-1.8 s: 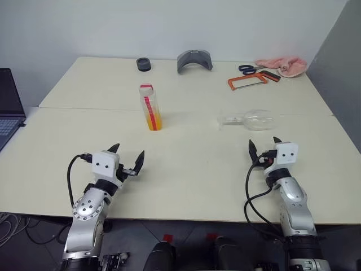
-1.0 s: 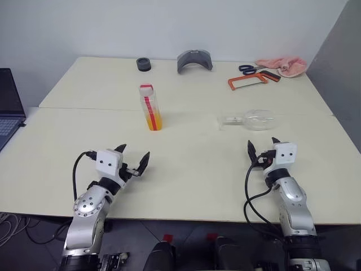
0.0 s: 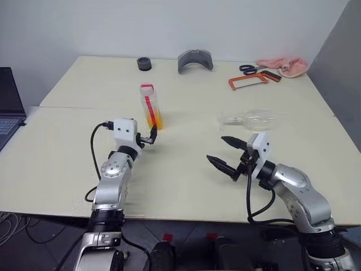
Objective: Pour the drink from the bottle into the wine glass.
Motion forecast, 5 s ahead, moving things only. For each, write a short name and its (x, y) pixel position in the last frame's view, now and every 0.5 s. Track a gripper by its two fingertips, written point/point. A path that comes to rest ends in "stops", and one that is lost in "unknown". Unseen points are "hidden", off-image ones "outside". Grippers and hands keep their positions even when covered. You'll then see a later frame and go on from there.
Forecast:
clear bottle with orange drink: (151, 110) (151, 110) (151, 110) (151, 110) (151, 108) (159, 114) (177, 128) (196, 143) (202, 150) stops
white bottle cap with red stripe: (146, 89) (146, 89) (146, 89) (146, 89) (148, 88) (156, 93) (177, 108) (197, 122) (205, 130) stops
left gripper: (132, 119)/(156, 124) (135, 108)/(160, 112) (137, 100)/(162, 102) (136, 95)/(162, 96) (140, 94)/(159, 94) (152, 99)/(166, 101) (178, 115)/(188, 121) (204, 131)/(209, 141) (214, 138)/(217, 149) stops
right gripper: (206, 155)/(221, 137) (204, 149)/(218, 129) (203, 144)/(215, 123) (202, 141)/(215, 121) (203, 140)/(215, 120) (202, 140)/(215, 120) (199, 140)/(212, 119) (196, 140)/(210, 118) (194, 136)/(209, 115) (194, 133)/(205, 118) (197, 138)/(201, 123)

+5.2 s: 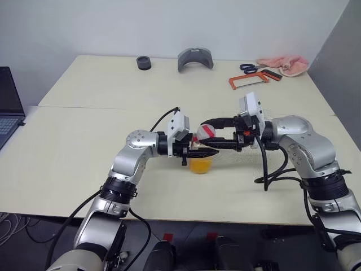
clear bottle with orange drink: (202, 152) (203, 150) (204, 148) (203, 149) (205, 154) (207, 149) (209, 146) (205, 152) stops
white bottle cap with red stripe: (206, 133) (206, 130) (206, 128) (207, 131) (210, 137) (212, 132) (214, 129) (208, 136) (207, 134) (209, 134) (209, 133)
left gripper: (216, 141)/(219, 152) (214, 138)/(218, 148) (216, 135)/(220, 145) (216, 138)/(219, 149) (219, 144)/(221, 157) (220, 138)/(223, 149) (221, 135)/(225, 146) (218, 143)/(221, 155) (216, 142)/(219, 153) stops
right gripper: (199, 141)/(200, 124) (196, 132)/(214, 112) (193, 130)/(211, 115) (197, 133)/(205, 121) (202, 143)/(206, 127) (201, 132)/(216, 118) (200, 126)/(220, 115) (197, 139)/(204, 126) (203, 148)/(212, 124) (196, 135)/(213, 113) (203, 136)/(220, 115)

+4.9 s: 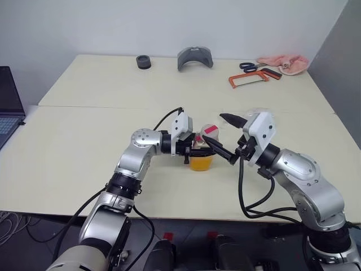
left gripper: (215, 140)/(218, 151) (215, 139)/(219, 150) (216, 136)/(220, 147) stops
right gripper: (202, 135)/(219, 114) (208, 138)/(225, 119) (201, 136)/(218, 117) (195, 134)/(212, 116) (198, 129)/(211, 115) (200, 125)/(212, 115) (204, 137)/(214, 117) (203, 139)/(215, 115) (202, 129)/(218, 109) (204, 132)/(221, 112) (209, 133)/(224, 114)

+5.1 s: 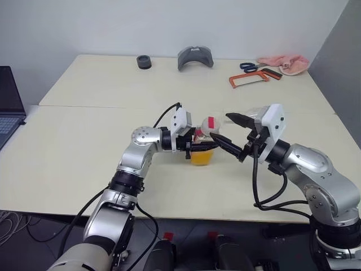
right gripper: (210, 133)/(225, 114) (217, 137)/(233, 119) (209, 137)/(223, 117) (200, 131)/(217, 111) (203, 132)/(219, 113) (205, 133)/(221, 114) (205, 137)/(220, 118) (205, 146)/(217, 124) (205, 148)/(218, 122) (202, 148)/(215, 121) (200, 132)/(217, 110)

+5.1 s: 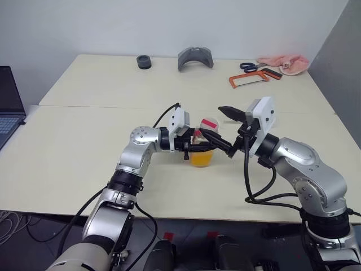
clear bottle with orange drink: (204, 145) (204, 145) (204, 145) (204, 145) (204, 145) (204, 145) (204, 145) (202, 144) (189, 132) (156, 109) (135, 109)
white bottle cap with red stripe: (209, 126) (209, 126) (209, 126) (209, 126) (209, 126) (209, 126) (211, 124) (229, 125) (272, 162) hidden hidden
left gripper: (215, 134)/(219, 145) (215, 134)/(219, 145) (215, 134)/(219, 145) (215, 134)/(219, 145) (215, 134)/(219, 145) (215, 134)/(220, 145) (215, 134)/(220, 145) (214, 132)/(218, 143) (197, 119)/(204, 128) (155, 96)/(167, 100) (129, 95)/(145, 97)
right gripper: (199, 129)/(218, 108) (201, 129)/(220, 108) (204, 132)/(222, 112) (203, 135)/(220, 115) (201, 135)/(218, 115) (199, 131)/(211, 116) (199, 126)/(208, 114) (216, 128)/(226, 116) (258, 161)/(271, 152) (233, 153)/(250, 135) (180, 138)/(195, 119)

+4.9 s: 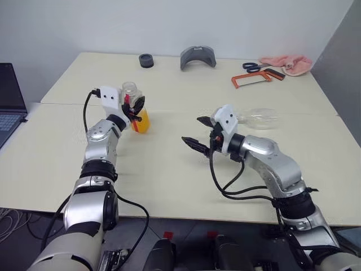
clear bottle with orange drink: (136, 109) (133, 110) (132, 111) (131, 111) (129, 111) (126, 112) (124, 112) (125, 112) (124, 112) (122, 113) (126, 112)
clear wine glass: (252, 119) (250, 118) (249, 118) (249, 118) (247, 118) (244, 117) (242, 117) (242, 115) (241, 107) (217, 112) (185, 111)
left gripper: (130, 94)/(144, 96) (126, 98)/(149, 103) (122, 111)/(146, 114) (124, 131)/(146, 134) (139, 140)/(157, 150) (158, 143)/(171, 158) (169, 144)/(179, 164) (169, 142)/(179, 162) (171, 139)/(182, 160) (159, 139)/(172, 157) (141, 133)/(157, 149)
right gripper: (181, 137)/(196, 119) (177, 139)/(192, 121) (178, 151)/(192, 132) (191, 168)/(205, 150) (206, 151)/(222, 143) (217, 125)/(233, 127) (220, 107)/(234, 117) (227, 107)/(233, 117) (224, 112)/(230, 115) (209, 121)/(217, 122) (177, 124)/(187, 123)

